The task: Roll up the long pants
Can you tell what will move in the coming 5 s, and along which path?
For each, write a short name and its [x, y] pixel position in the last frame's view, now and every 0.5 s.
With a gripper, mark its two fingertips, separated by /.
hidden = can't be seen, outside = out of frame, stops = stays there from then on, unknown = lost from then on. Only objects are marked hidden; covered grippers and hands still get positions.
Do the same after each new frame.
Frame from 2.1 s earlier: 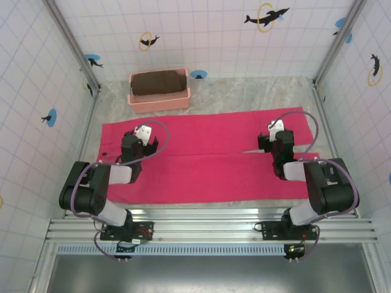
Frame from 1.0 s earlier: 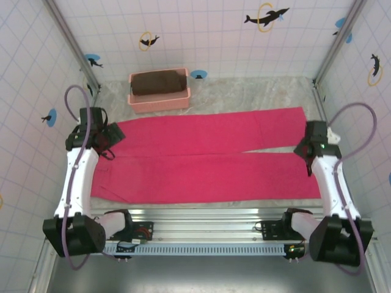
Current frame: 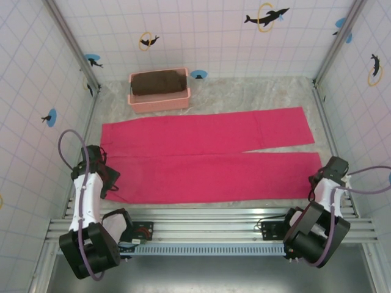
pink long pants: [206, 157] [206, 157] [206, 156] [207, 149] [207, 143] [207, 138] [205, 135] stops
robot's left gripper: [104, 191]/[113, 178] [101, 199]/[108, 185] [100, 200]/[106, 189] [103, 197]/[105, 192] [98, 186]/[99, 186] [92, 146]/[93, 146] [96, 130]/[96, 130] [100, 127]/[101, 127] [90, 125]/[102, 110] [101, 134]/[115, 120] [128, 136]/[138, 121]
robot's right gripper: [316, 183]/[320, 196] [320, 183]/[320, 184] [320, 182]/[320, 182] [321, 181]/[321, 181] [323, 170]/[323, 170] [322, 136]/[322, 136] [318, 117]/[318, 118] [313, 110]/[313, 111] [312, 96]/[324, 111] [291, 108]/[305, 122] [292, 110]/[306, 124]

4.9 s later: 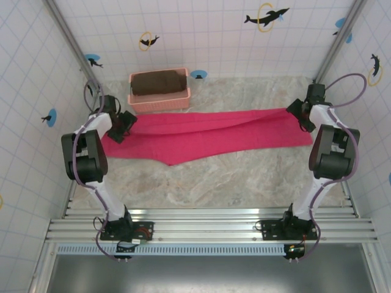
pink long pants: [202, 134] [202, 132] [202, 131] [202, 131] [200, 131] [206, 136] [227, 143] [223, 146] [208, 141] [200, 140] [200, 140]
robot's left gripper: [124, 137]/[135, 122] [136, 119]/[136, 119] [130, 117]/[135, 106] [115, 121]/[122, 111] [111, 128]/[119, 117] [104, 135]/[113, 125] [101, 142]/[112, 132] [106, 145]/[119, 137] [110, 143]/[123, 136] stops
robot's right gripper: [291, 110]/[306, 125] [292, 112]/[306, 127] [292, 113]/[307, 127] [292, 120]/[307, 133] [295, 127]/[297, 128] [309, 130]/[310, 131] [349, 143]/[351, 143] [300, 121]/[302, 121] [234, 95]/[236, 94] [203, 91]/[204, 91] [190, 97]/[192, 97]

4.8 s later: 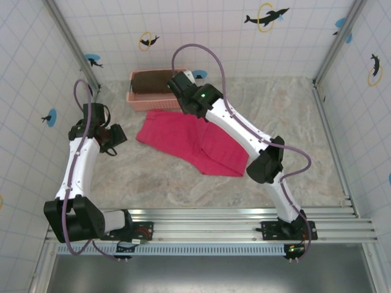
pink long pants: [200, 140] [199, 140] [199, 140] [198, 140] [197, 141] [197, 141] [197, 141] [198, 140] [206, 153] [205, 163] [204, 165]
robot's left gripper: [111, 143]/[124, 136] [109, 143]/[122, 136] [108, 144]/[121, 137] [108, 146]/[121, 139] [106, 149]/[120, 142] [121, 146]/[135, 140] [138, 153]/[149, 143] [142, 147]/[153, 138] [143, 133]/[154, 124] [150, 131]/[161, 123] [160, 136]/[166, 132]
robot's right gripper: [195, 97]/[196, 96] [187, 94]/[188, 93] [183, 105]/[184, 104] [177, 109]/[178, 108] [150, 109]/[163, 108] [205, 111]/[223, 110] [241, 131]/[258, 133] [245, 132]/[246, 133] [261, 158]/[262, 158] [234, 186]/[251, 186] [251, 159]/[270, 161]

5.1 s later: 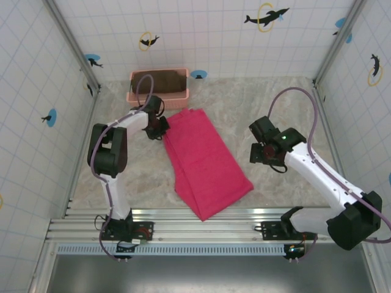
pink long pants: [204, 165] [210, 161] [216, 157] [221, 154] [221, 154] [221, 154] [221, 153] [220, 150] [217, 149] [214, 147] [213, 146]
robot's left gripper: [164, 133]/[164, 133] [198, 115]/[201, 114] [177, 106]/[194, 98] [159, 168]/[173, 157] [171, 192]/[183, 181] [180, 194]/[193, 186] [187, 190]/[193, 186] [181, 180]/[181, 180] [165, 167]/[165, 167] [166, 165]/[166, 165] [167, 161]/[167, 160]
robot's right gripper: [255, 157]/[272, 159] [267, 153]/[286, 157] [252, 157]/[273, 154] [244, 148]/[264, 140] [247, 147]/[267, 140] [257, 148]/[278, 142] [259, 151]/[279, 144] [253, 156]/[273, 148] [238, 161]/[256, 152] [224, 175]/[240, 162] [198, 192]/[211, 174]

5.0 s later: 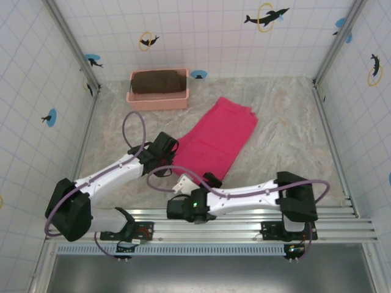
pink long pants: [213, 146] [213, 145] [213, 145] [213, 145] [212, 145] [213, 140] [215, 133] [216, 131] [217, 132] [217, 133] [218, 136]
robot's left gripper: [167, 161]/[167, 160] [166, 160]/[166, 160] [166, 160]/[166, 160] [164, 161]/[164, 161] [163, 161]/[163, 161] [139, 161]/[155, 144] [145, 172]/[157, 156] [161, 159]/[167, 145] [171, 159]/[176, 145] [177, 148]/[181, 139] [180, 153]/[181, 152]
robot's right gripper: [199, 192]/[212, 173] [201, 191]/[211, 176] [203, 191]/[210, 178] [208, 185]/[212, 177] [209, 183]/[210, 182] [213, 184]/[214, 183] [214, 173]/[216, 172] [211, 173]/[212, 172] [209, 174]/[210, 173] [209, 175]/[210, 174] [205, 179]/[220, 163]

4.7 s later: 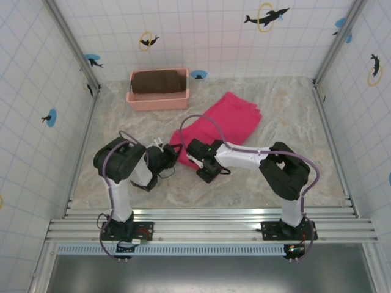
pink long pants: [217, 134] [218, 137] [219, 141] [218, 144] [214, 146] [212, 144] [213, 139] [213, 139] [216, 140] [217, 145] [218, 148]
robot's left gripper: [181, 147]/[181, 146] [179, 152]/[181, 151] [182, 162]/[184, 161] [178, 168]/[179, 167] [175, 170]/[176, 169] [159, 167]/[179, 160] [156, 168]/[173, 156] [167, 162]/[175, 147] [181, 157]/[185, 149] [182, 156]/[183, 155] [183, 166]/[185, 165]
robot's right gripper: [208, 176]/[209, 175] [203, 170]/[218, 153] [190, 185]/[200, 166] [209, 180]/[215, 165] [213, 185]/[214, 181] [212, 184]/[213, 181] [211, 181]/[213, 179] [209, 182]/[211, 179] [207, 182]/[209, 180] [205, 186]/[217, 169] [198, 186]/[210, 166]

